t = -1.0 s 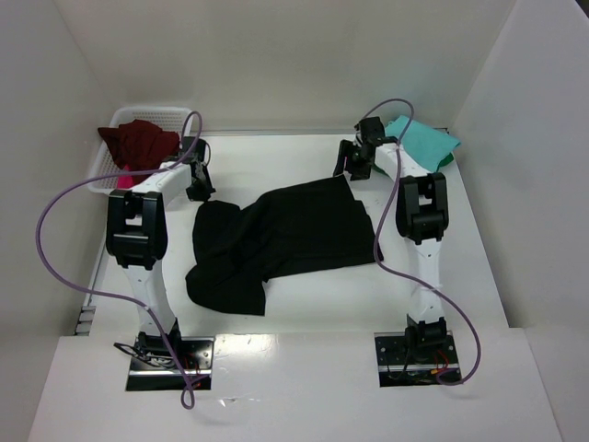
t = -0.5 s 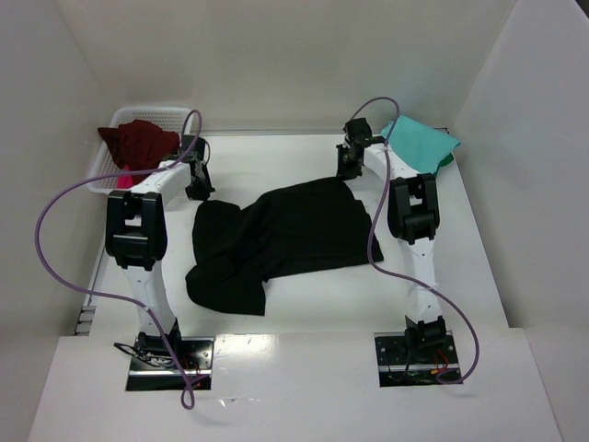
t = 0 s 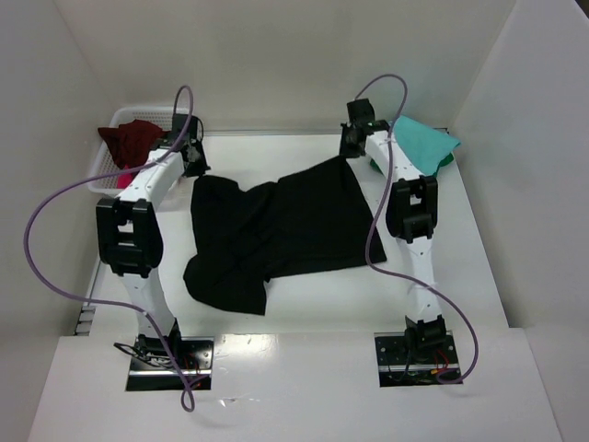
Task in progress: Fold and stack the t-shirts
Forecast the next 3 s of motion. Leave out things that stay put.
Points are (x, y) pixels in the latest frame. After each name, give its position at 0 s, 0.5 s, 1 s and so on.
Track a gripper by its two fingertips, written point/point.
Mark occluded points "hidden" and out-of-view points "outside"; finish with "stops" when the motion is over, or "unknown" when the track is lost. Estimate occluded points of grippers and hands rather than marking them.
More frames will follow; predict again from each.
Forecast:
black t-shirt: (278, 230) (264, 170) (273, 172) (282, 200) (292, 236) (294, 238) (291, 222)
robot's left gripper: (200, 172)/(200, 172) (171, 110)/(171, 110) (139, 94)/(139, 94) (86, 102)/(86, 102) (175, 124)/(175, 124) (211, 153)/(211, 153) (220, 124)/(220, 124)
robot's right gripper: (343, 155)/(343, 155) (366, 98)/(366, 98) (408, 120)/(408, 120) (457, 134)/(457, 134) (396, 163)/(396, 163) (386, 187)/(386, 187) (381, 158)/(381, 158)

